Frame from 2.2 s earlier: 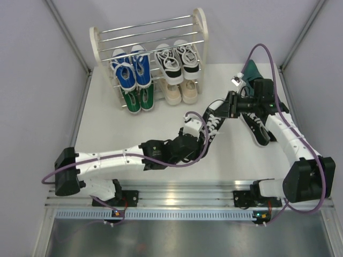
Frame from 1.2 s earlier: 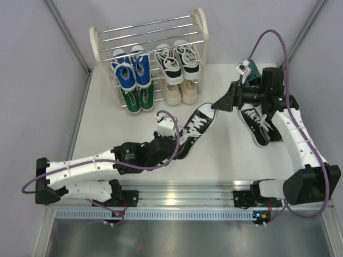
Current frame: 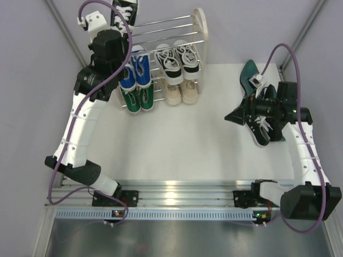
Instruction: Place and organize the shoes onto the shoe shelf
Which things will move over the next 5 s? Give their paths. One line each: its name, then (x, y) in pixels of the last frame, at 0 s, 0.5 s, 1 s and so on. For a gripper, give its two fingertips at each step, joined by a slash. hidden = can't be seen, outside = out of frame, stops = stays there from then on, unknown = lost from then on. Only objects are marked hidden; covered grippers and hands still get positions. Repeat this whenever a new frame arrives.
black low-top sneaker with white laces: (122, 20) (116, 26) (109, 30) (109, 36) (110, 42) stops
robot's left gripper: (111, 50)/(111, 50) (108, 51)/(108, 51) (105, 54)/(105, 54) (104, 54)/(105, 53) (102, 49)/(104, 47) (96, 45)/(106, 34) (90, 61)/(108, 47) (104, 134)/(119, 122) (129, 153)/(141, 141) (138, 149)/(148, 138) (149, 151)/(161, 142)
robot's right gripper: (225, 117)/(234, 111) (227, 118)/(236, 112) (228, 119)/(236, 113) (228, 119)/(237, 113) (229, 119)/(238, 113) (229, 120)/(238, 114) (239, 117)/(250, 105) (265, 127)/(278, 118) (263, 128)/(273, 125) (263, 126)/(272, 123) (262, 128)/(267, 120)

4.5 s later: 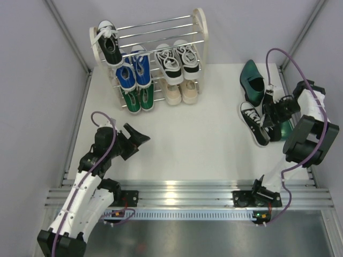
black low-top sneaker with white laces: (255, 124) (255, 124) (255, 124) (255, 124) (255, 124) (255, 124) (255, 123) (246, 123) (229, 125) (220, 123) (217, 119)
robot's left gripper: (138, 149)/(149, 138) (151, 152)/(164, 143) (168, 150)/(183, 144) (173, 151)/(187, 145) (173, 152)/(188, 146) (174, 152)/(189, 146) (179, 152)/(194, 146) (194, 151)/(209, 147) (214, 154)/(229, 149) (223, 150)/(236, 146) (216, 148)/(222, 146)
robot's right gripper: (263, 127)/(272, 123) (262, 128)/(267, 119) (259, 125)/(262, 112) (257, 125)/(259, 113) (263, 127)/(261, 113) (261, 126)/(260, 114) (257, 128)/(258, 113) (256, 122)/(256, 122) (228, 122)/(229, 122) (222, 123)/(223, 122) (221, 122)/(221, 122)

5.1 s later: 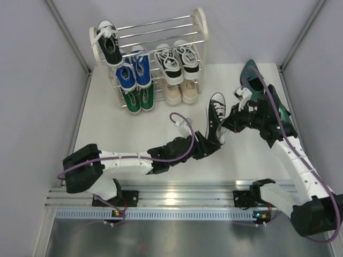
black low-top sneaker with white laces: (216, 119) (204, 133) (202, 148) (202, 149) (202, 149) (202, 149) (202, 149) (201, 148) (192, 133) (163, 71) (141, 33)
robot's left gripper: (213, 148)/(219, 146) (198, 147)/(203, 146) (193, 143)/(193, 143) (182, 149)/(193, 148) (184, 155)/(195, 157) (184, 152)/(196, 155) (181, 158)/(193, 162) (189, 157)/(191, 158) (181, 143)/(181, 143) (155, 94)/(155, 94) (132, 50)/(132, 50)
robot's right gripper: (221, 123)/(221, 123) (217, 128)/(223, 121) (216, 134)/(223, 127) (217, 137)/(225, 130) (218, 136)/(226, 130) (218, 136)/(226, 130) (218, 136)/(227, 130) (219, 135)/(227, 130) (219, 135)/(228, 129) (222, 130)/(231, 124) (222, 130)/(232, 124)

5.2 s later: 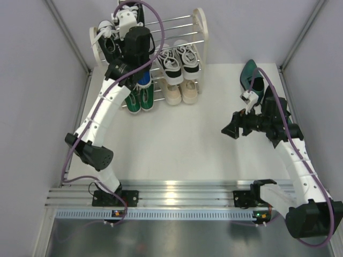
black low-top sneaker with white laces: (136, 27) (131, 28) (131, 30) (130, 34) stops
robot's left gripper: (127, 46)/(127, 46) (123, 45)/(123, 45) (122, 45)/(124, 44) (120, 41)/(125, 38) (114, 35)/(123, 30) (116, 34)/(125, 28) (119, 40)/(128, 34) (123, 40)/(125, 39) (124, 38)/(124, 38) stops

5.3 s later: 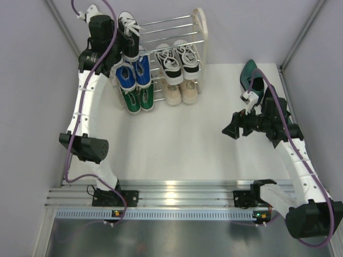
robot's left gripper: (125, 38)/(125, 37) (126, 37)/(126, 37) (126, 37)/(126, 37) (127, 38)/(127, 38) (127, 38)/(127, 38) (123, 39)/(125, 36) (110, 37)/(115, 31) (113, 33)/(115, 32) (120, 30)/(127, 24) (123, 32)/(131, 27) (126, 32)/(128, 31)

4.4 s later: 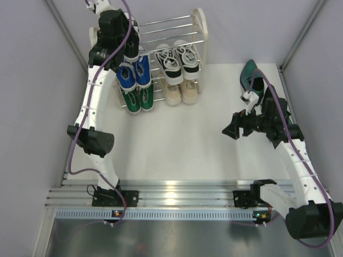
robot's left gripper: (123, 32)/(131, 27) (126, 32)/(128, 31) (126, 30)/(127, 29) (126, 29)/(127, 28) (125, 29)/(126, 28) (122, 31)/(124, 29) (115, 21)/(122, 13) (104, 20)/(113, 11) (104, 92)/(118, 84) (129, 139)/(139, 130) (139, 143)/(148, 134)
robot's right gripper: (223, 130)/(233, 124) (223, 130)/(234, 124) (223, 130)/(234, 124) (223, 130)/(234, 124) (224, 130)/(234, 124) (224, 130)/(234, 124) (224, 130)/(234, 124) (225, 131)/(235, 121) (247, 109)/(258, 102) (267, 102)/(282, 100) (286, 121)/(302, 120)

